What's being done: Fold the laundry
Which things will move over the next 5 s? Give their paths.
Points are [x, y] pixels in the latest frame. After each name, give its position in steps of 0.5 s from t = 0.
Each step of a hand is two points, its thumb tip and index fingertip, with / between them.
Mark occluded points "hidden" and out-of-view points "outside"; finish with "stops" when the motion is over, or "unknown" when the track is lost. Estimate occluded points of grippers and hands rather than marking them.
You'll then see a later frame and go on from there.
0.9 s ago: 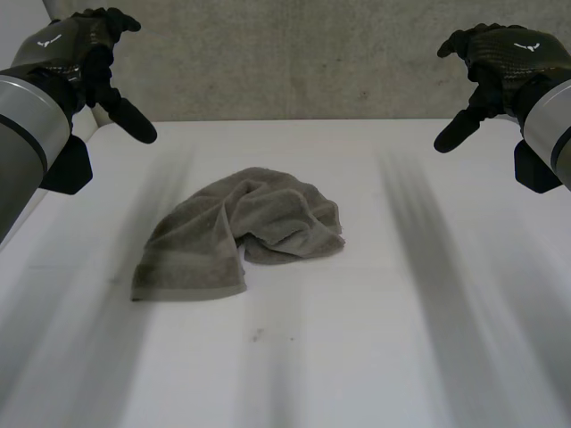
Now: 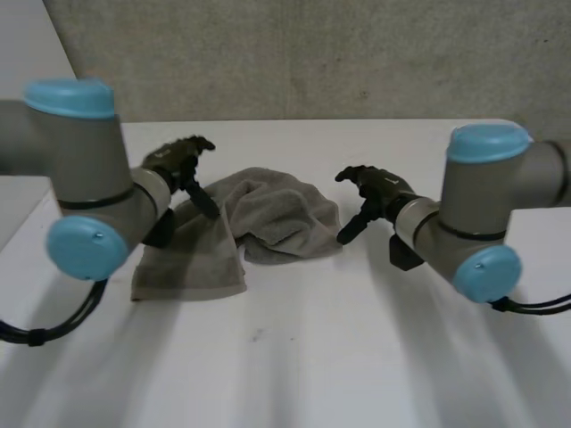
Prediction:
gray towel: [236, 232] [237, 231] [287, 116] [308, 258] [301, 246] [295, 234] [292, 225] stops
left robot hand: [215, 215]/[213, 148] [219, 219]/[221, 199] [165, 49]/[167, 35] [179, 240]/[193, 231] [180, 253]/[194, 234] [180, 267]/[195, 238] [181, 275]/[195, 242] [172, 277]/[184, 243] [160, 277]/[169, 246] [158, 262]/[164, 243] [144, 238]/[148, 221]
right robot hand: [341, 240]/[337, 178] [319, 235]/[317, 218] [428, 19]/[416, 7] [424, 282]/[393, 265] [417, 286]/[389, 267] [410, 291]/[386, 269] [416, 282]/[398, 262] [437, 263]/[425, 247] [443, 262]/[432, 248] [439, 269]/[428, 246] [434, 285]/[418, 226]

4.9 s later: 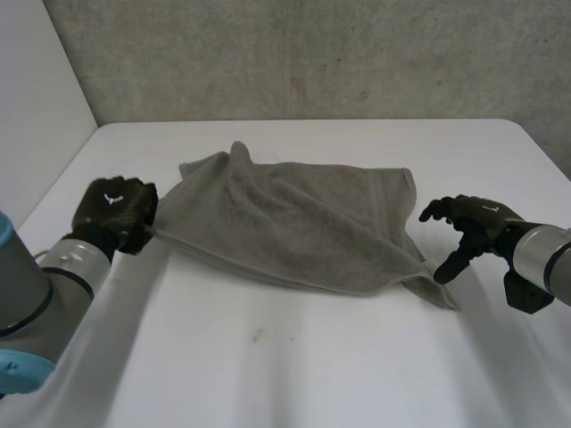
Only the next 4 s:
gray towel: [293, 226] [290, 226] [294, 231] [302, 237] [299, 49] [293, 183] [300, 265] [303, 251] [305, 243]
left robot hand: [145, 241]/[152, 225] [138, 225]/[133, 206] [115, 202]/[120, 187] [87, 177]/[109, 168] outside [155, 207]/[163, 191] [114, 292]/[134, 275] [146, 232]/[164, 196] [165, 196]/[182, 149]
right robot hand: [438, 279]/[422, 219] [418, 307]/[404, 253] [463, 252]/[443, 212] [534, 165]/[504, 143] outside [427, 204]/[414, 184] [482, 270]/[458, 250] [454, 219]/[435, 184] [438, 189]/[422, 144]

